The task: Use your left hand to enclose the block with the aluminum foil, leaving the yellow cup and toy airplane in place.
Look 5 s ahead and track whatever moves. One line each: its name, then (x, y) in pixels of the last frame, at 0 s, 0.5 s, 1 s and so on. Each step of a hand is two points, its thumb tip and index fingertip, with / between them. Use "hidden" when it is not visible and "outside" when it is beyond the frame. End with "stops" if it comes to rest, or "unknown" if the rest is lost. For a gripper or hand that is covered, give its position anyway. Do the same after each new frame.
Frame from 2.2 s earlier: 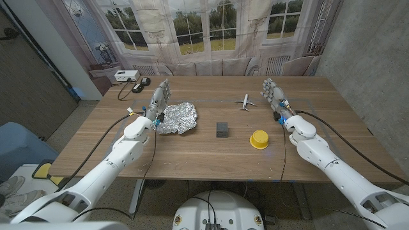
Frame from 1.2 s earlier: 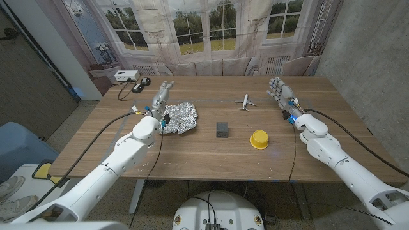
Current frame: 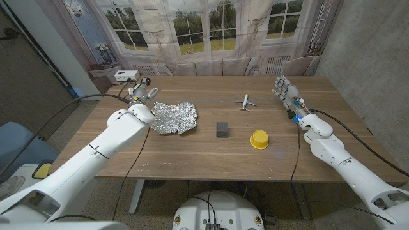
left hand: (158, 89)/(146, 84) (152, 92)/(141, 86) (152, 94)/(140, 88) (151, 96)/(139, 90) (150, 98)/(139, 92) (150, 99)/(139, 94) (150, 101)/(140, 96) (151, 102)/(143, 100) (153, 104)/(147, 103) (156, 105)/(152, 105) (157, 105)/(155, 104)

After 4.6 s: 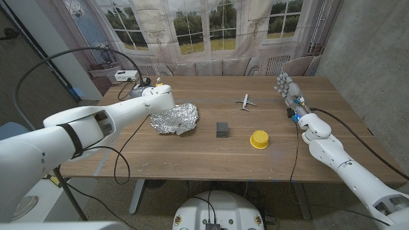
crumpled aluminum foil: (174, 118) (174, 118) (174, 118) (174, 118) (174, 117) (175, 116) (181, 112) (187, 107) (193, 97) (200, 86) (206, 84)
left hand: (157, 105)/(153, 105) (158, 105)/(155, 104) (158, 104)/(157, 103) (161, 102)/(159, 100) (163, 100)/(161, 98) (165, 97)/(163, 95) (171, 91)/(171, 89) (175, 82)/(176, 80) (181, 72)/(181, 68) (185, 61)/(185, 57) (191, 59)/(192, 56)
right hand: (281, 79)/(284, 73) (280, 80)/(284, 73) (280, 80)/(283, 73) (280, 79)/(284, 73) (281, 79)/(285, 73) (282, 79)/(285, 72) (283, 79)/(287, 72) (285, 79)/(289, 72) (287, 77)/(291, 70) stops

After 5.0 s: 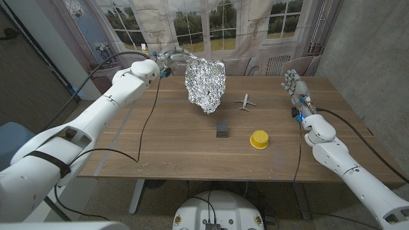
crumpled aluminum foil: (206, 84) (211, 89) (216, 94) (220, 99) (221, 106) (222, 114) (219, 120) (225, 122) (229, 124) (227, 118) (227, 117)
left hand: (191, 59)/(192, 56) (200, 65)/(202, 63) (208, 72)/(211, 69) (217, 78)/(220, 76) (220, 85)/(224, 82) (222, 94)/(226, 91) (222, 100)/(226, 98) (223, 102)/(227, 100) (223, 104)/(228, 102) (211, 101)/(201, 96) (223, 89)/(218, 80)
right hand: (289, 77)/(293, 70) (292, 78)/(296, 71) (295, 79)/(299, 72) (298, 80)/(303, 73) (302, 79)/(307, 72) (304, 78)/(309, 71) stops

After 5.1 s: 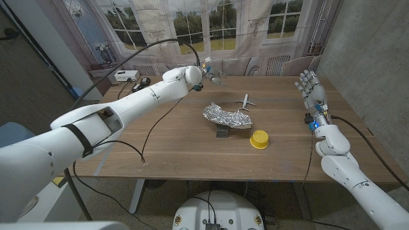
crumpled aluminum foil: (228, 118) (228, 118) (228, 118) (228, 118) (228, 118) (228, 118) (228, 118) (228, 118) (225, 116) (224, 110) (229, 105)
left hand: (226, 86)/(224, 76) (234, 91)/(233, 81) (241, 96)/(242, 86) (246, 102)/(248, 92) (240, 112)/(243, 101) (233, 122)/(239, 110) (228, 132)/(236, 118) (224, 136)/(233, 120) (221, 131)/(230, 115) (219, 120)/(230, 106) (225, 117)/(238, 107)

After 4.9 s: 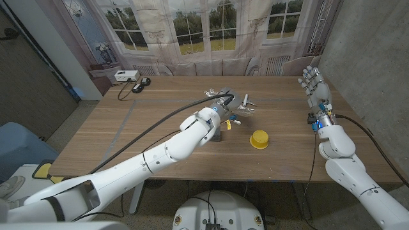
crumpled aluminum foil: (229, 104) (229, 110) (229, 115) (225, 120) (222, 124) (220, 126) (223, 129) (222, 130) stops
left hand: (225, 116)/(238, 107) (223, 120)/(237, 110) (222, 125)/(236, 113) (219, 131)/(230, 118) (218, 136)/(226, 121) (220, 137)/(223, 120) (230, 126)/(225, 113) (230, 124)/(226, 113) (223, 130)/(222, 116) (217, 136)/(219, 119) (215, 140)/(218, 123)
right hand: (311, 75)/(316, 68) (315, 70)/(320, 63) (319, 65)/(325, 58) (323, 64)/(330, 56) (326, 63)/(333, 55) (326, 62)/(333, 54) (325, 62)/(332, 54) (324, 62)/(331, 53) (322, 60)/(328, 52) (319, 59)/(326, 51) (319, 58)/(325, 50)

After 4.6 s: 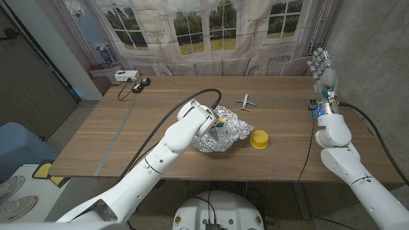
crumpled aluminum foil: (222, 130) (222, 133) (221, 137) (219, 138) (216, 137) (215, 135) (217, 134) (219, 133) (222, 134) stops
left hand: (215, 137)/(218, 120) (215, 141)/(218, 124) (215, 146)/(219, 128) (212, 146)/(220, 129) (209, 143)/(221, 128) (207, 141)/(220, 127) (208, 141)/(221, 127) (209, 140)/(222, 127) (211, 138)/(225, 126) (213, 131)/(224, 116) (221, 121)/(226, 101)

